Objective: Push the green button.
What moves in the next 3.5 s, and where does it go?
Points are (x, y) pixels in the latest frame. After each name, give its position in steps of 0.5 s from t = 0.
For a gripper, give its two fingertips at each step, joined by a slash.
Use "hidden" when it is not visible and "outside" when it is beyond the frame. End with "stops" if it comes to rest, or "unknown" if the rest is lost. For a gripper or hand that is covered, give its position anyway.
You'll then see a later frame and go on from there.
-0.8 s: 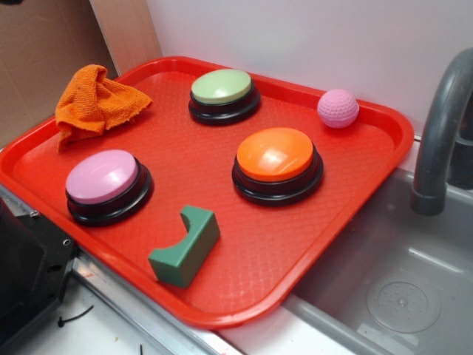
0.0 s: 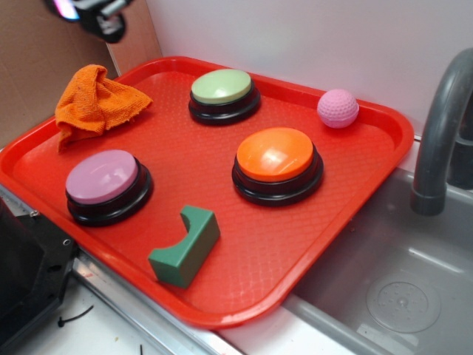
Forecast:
robot's right gripper: (82, 20)/(115, 34) (161, 67)/(192, 85) (181, 74)/(214, 91) (195, 84)/(228, 100) (196, 83)/(227, 100) (176, 58)/(206, 74) (162, 50)/(194, 65) (148, 38)/(181, 54)

